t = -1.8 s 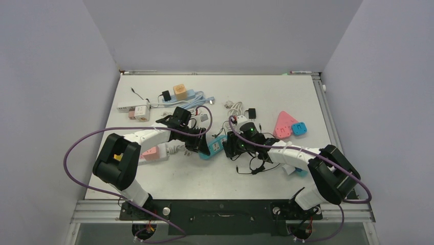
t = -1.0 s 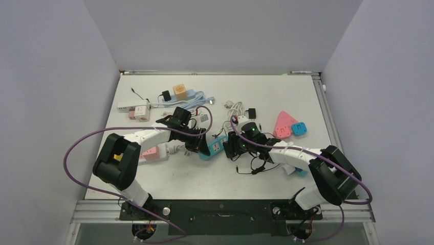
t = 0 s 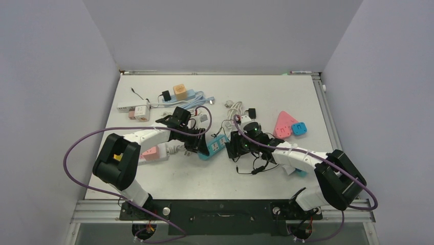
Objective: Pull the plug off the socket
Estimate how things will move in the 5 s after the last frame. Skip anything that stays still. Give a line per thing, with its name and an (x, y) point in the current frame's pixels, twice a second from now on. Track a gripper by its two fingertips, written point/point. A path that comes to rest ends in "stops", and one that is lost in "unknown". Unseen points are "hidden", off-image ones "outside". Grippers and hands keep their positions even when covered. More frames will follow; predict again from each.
teal power strip: (214, 147) (212, 146) (204, 138) (201, 134) (200, 132) (200, 133) (202, 136) (207, 136) (216, 134) (226, 128) (235, 123)
black power adapter: (231, 150) (235, 148) (243, 114) (246, 94) (250, 91) (251, 112) (251, 119) (251, 122) stops
coiled white cord: (235, 111) (234, 111) (229, 108) (227, 107) (227, 107) (227, 107) (228, 109) (230, 107) (233, 103) (238, 96) (239, 91)
robot's left gripper: (206, 154)/(209, 155) (205, 153)/(208, 153) (197, 146)/(200, 146) (193, 139)/(196, 140) (192, 138)/(196, 139) (193, 139)/(196, 139) (195, 142)/(198, 142) (200, 143)/(204, 142) (210, 141)/(214, 140) (222, 134)/(225, 134) (232, 128)/(235, 127)
robot's right gripper: (228, 149)/(233, 148) (231, 147)/(236, 146) (239, 112)/(245, 111) (238, 82)/(245, 82) (247, 89)/(252, 89) (249, 111)/(254, 111) (245, 119)/(251, 119) (242, 117)/(256, 117) (243, 112)/(260, 113) (247, 121)/(264, 122) (261, 124)/(278, 127)

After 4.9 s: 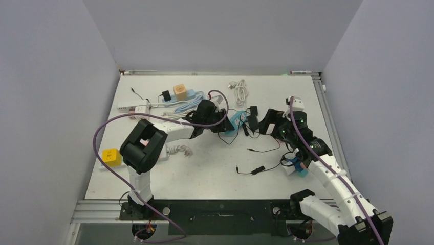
dark blue cube socket: (298, 162) (298, 162) (298, 162) (298, 162) (298, 162) (297, 163) (284, 163) (253, 163) (235, 162) stops
salmon pink plug: (307, 164) hidden hidden (307, 164) (307, 164) (306, 166) hidden hidden (243, 160) stops
small white charger: (289, 168) (289, 168) (289, 168) (289, 168) (289, 168) (288, 168) (276, 167) (246, 171) (230, 174) stops
white adapter with black cable: (290, 153) (290, 153) (290, 153) (290, 153) (290, 153) hidden hidden (225, 159) stops
robot's left gripper: (231, 129)/(234, 128) (228, 123)/(238, 123) (218, 116)/(234, 116) (201, 104)/(219, 106) (191, 118)/(208, 122) (188, 115)/(205, 120) (188, 116)/(205, 121) (187, 117)/(205, 121) (180, 116)/(199, 119) (179, 117)/(197, 120) (189, 129)/(206, 133)
robot's right gripper: (259, 124)/(276, 127) (268, 130)/(286, 134) (282, 132)/(300, 140) (290, 136)/(308, 147) (288, 147)/(305, 158) (285, 149)/(303, 160) (269, 149)/(288, 158) (235, 151)/(254, 156) (216, 153)/(236, 157) (249, 135)/(267, 141) (241, 157)/(256, 161)

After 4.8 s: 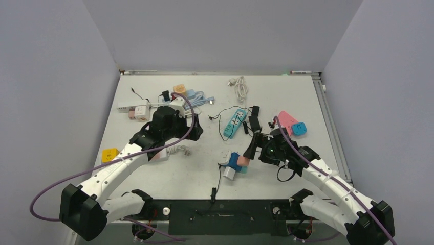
dark blue cube socket: (235, 162) (235, 162) (235, 162) (235, 162) (234, 159) (231, 155) (228, 150) (224, 148) (221, 149) stops
salmon pink plug: (243, 161) (243, 161) (243, 161) (243, 161) (242, 159) (239, 154) (236, 149) (232, 145) (229, 144) stops
small white charger: (229, 173) (229, 173) (229, 173) (229, 173) (229, 171) (226, 167) (224, 163) stops
white adapter with black cable: (224, 158) (224, 158) (224, 158) (224, 158) (223, 156) (220, 153) (217, 149) (213, 148) (211, 150) stops
robot's left gripper: (186, 127)/(203, 130) (196, 134)/(211, 139) (200, 137)/(215, 143) (204, 140)/(218, 146) (210, 139)/(222, 143) (210, 136)/(220, 139) (211, 141)/(221, 143) (211, 143)/(222, 143) stops
robot's right gripper: (244, 155)/(260, 159) (233, 162)/(247, 165) (235, 159)/(245, 162) (238, 162)/(244, 164) (237, 159)/(241, 160) (232, 148)/(235, 149) (231, 146)/(234, 147) (227, 148)/(231, 149) (224, 149)/(229, 149) stops

